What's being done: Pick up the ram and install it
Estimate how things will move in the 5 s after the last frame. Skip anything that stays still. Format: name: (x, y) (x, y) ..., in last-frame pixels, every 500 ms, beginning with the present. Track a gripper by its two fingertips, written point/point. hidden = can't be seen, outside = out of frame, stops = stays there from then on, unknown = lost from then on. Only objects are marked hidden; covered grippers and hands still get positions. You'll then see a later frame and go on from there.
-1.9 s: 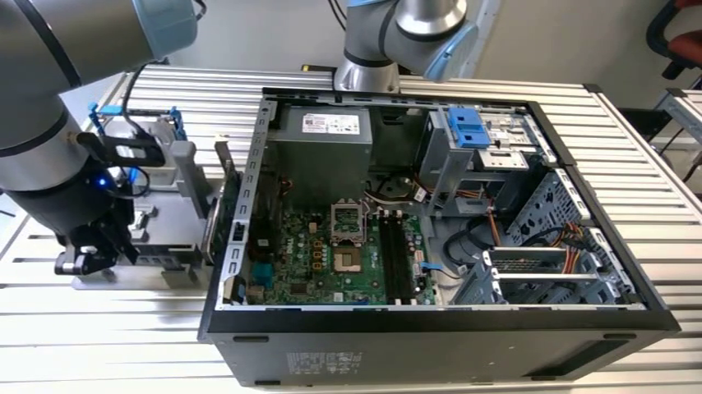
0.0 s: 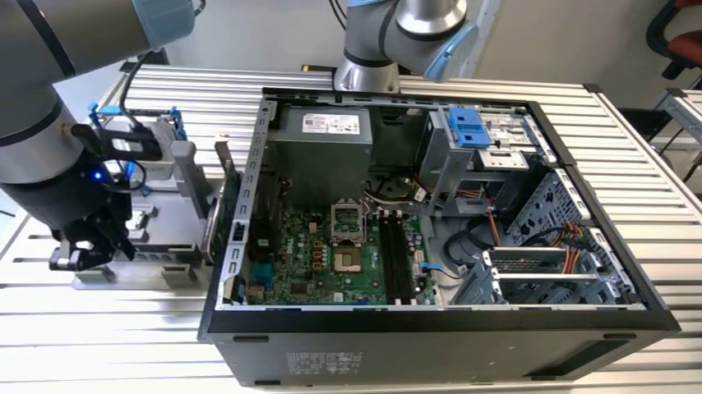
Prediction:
RAM stick: (126, 256) (125, 254) (123, 252) (121, 250) (119, 248) (117, 247) (116, 246) (114, 245) (113, 243) stops
gripper: (124, 256)/(124, 256) (123, 254)/(123, 254) (121, 252)/(121, 252) (120, 250)/(120, 250) (119, 248)/(119, 248) (117, 246)/(117, 246) (116, 245)/(116, 245) (115, 243)/(115, 243) (114, 241)/(114, 241) stops

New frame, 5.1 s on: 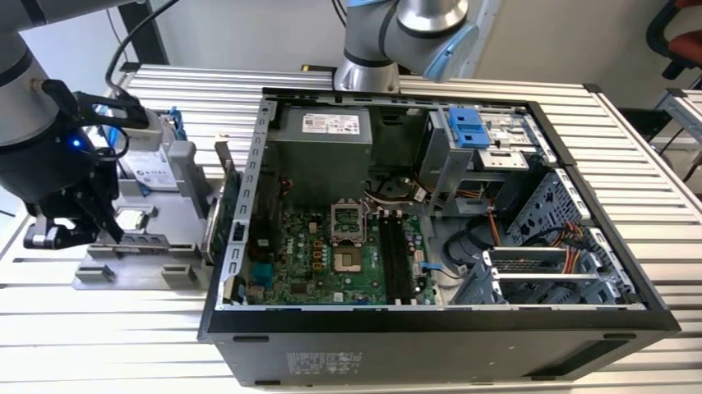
RAM stick: (111, 240) (110, 238) (109, 237) (109, 235) (108, 235) (107, 234) (107, 233) (105, 230) (103, 228) (100, 224) (98, 221)
gripper: (111, 238)/(111, 238) (110, 236)/(110, 236) (109, 235)/(109, 235) (109, 235)/(109, 235) (108, 233)/(108, 233) (107, 232)/(107, 232) (106, 231)/(106, 231) (104, 228)/(104, 228) (102, 225)/(102, 225) (100, 222)/(100, 222) (97, 219)/(97, 219)

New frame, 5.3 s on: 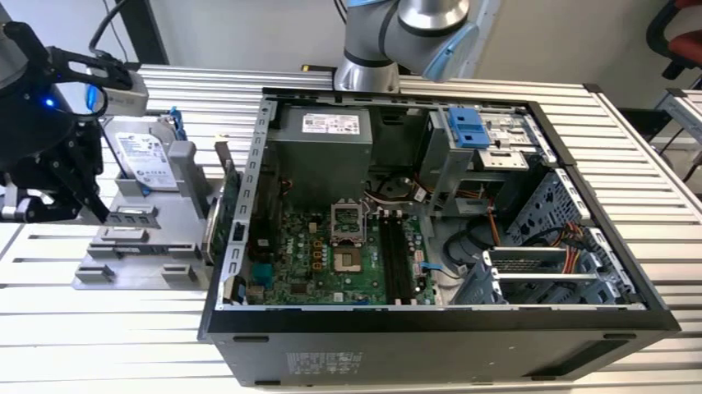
RAM stick: (97, 219) (95, 217) (93, 214) (91, 211) (88, 207) (85, 204) (83, 201) (80, 198) (78, 195) (76, 192) (74, 188)
gripper: (96, 217)/(96, 217) (95, 215)/(95, 215) (93, 213)/(93, 213) (91, 210)/(91, 210) (88, 206)/(88, 206) (85, 202)/(85, 202) (82, 198)/(82, 198) (80, 195)/(80, 195) (78, 192)/(78, 192) (76, 189)/(76, 189) (74, 186)/(74, 186)

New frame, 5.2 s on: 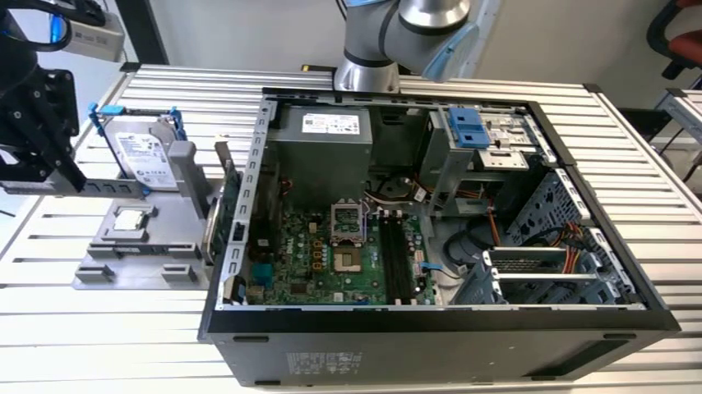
RAM stick: (73, 187) (71, 184) (68, 180) (65, 175) (63, 172) (61, 170) (60, 169) (61, 169) (61, 169) (68, 169) (76, 169)
gripper: (73, 185)/(73, 185) (70, 182)/(70, 182) (67, 178)/(67, 178) (63, 172)/(63, 172) (61, 168)/(61, 168) (59, 166)/(59, 166) (58, 164)/(58, 164) (58, 164)/(58, 164) (59, 164)/(59, 164) (66, 164)/(66, 164) (76, 164)/(76, 164)

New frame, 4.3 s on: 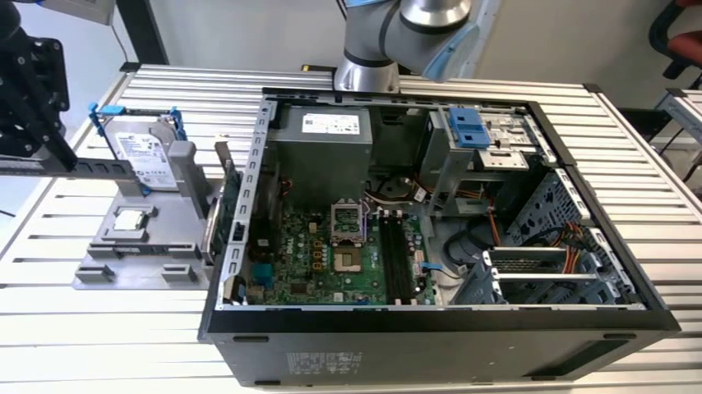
RAM stick: (65, 169) (73, 169) (77, 169) (80, 169) (82, 169) (88, 169) (97, 169) (113, 169) (130, 169) (142, 169) (152, 169)
gripper: (63, 164)/(63, 164) (72, 164)/(72, 164) (80, 164)/(80, 164) (81, 164)/(81, 164) (82, 164)/(82, 164) (89, 165)/(89, 165) (102, 165)/(102, 165) (128, 165)/(128, 165) (139, 166)/(139, 166) (148, 166)/(148, 166) (158, 166)/(158, 166)

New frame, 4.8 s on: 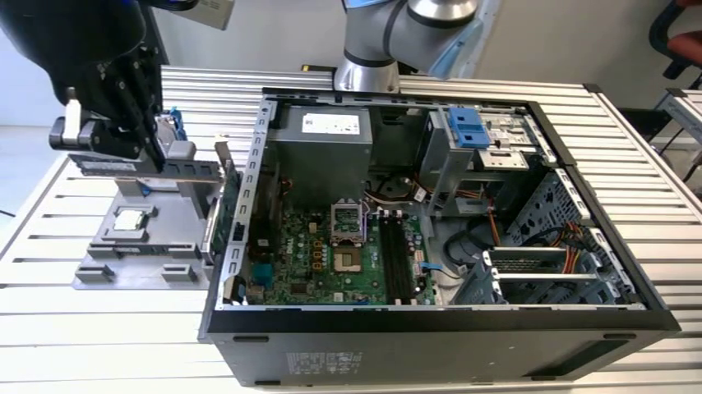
RAM stick: (148, 169) (158, 169) (167, 169) (176, 169) (185, 169) (194, 169) (205, 169) (214, 169) (222, 170) (231, 170) (241, 170)
gripper: (154, 166)/(154, 166) (164, 166)/(164, 166) (174, 166)/(174, 166) (184, 166)/(184, 166) (194, 166)/(194, 166) (204, 167)/(204, 167) (213, 167)/(213, 167) (222, 167)/(222, 167) (231, 167)/(231, 167) (239, 167)/(239, 167) (249, 167)/(249, 167)

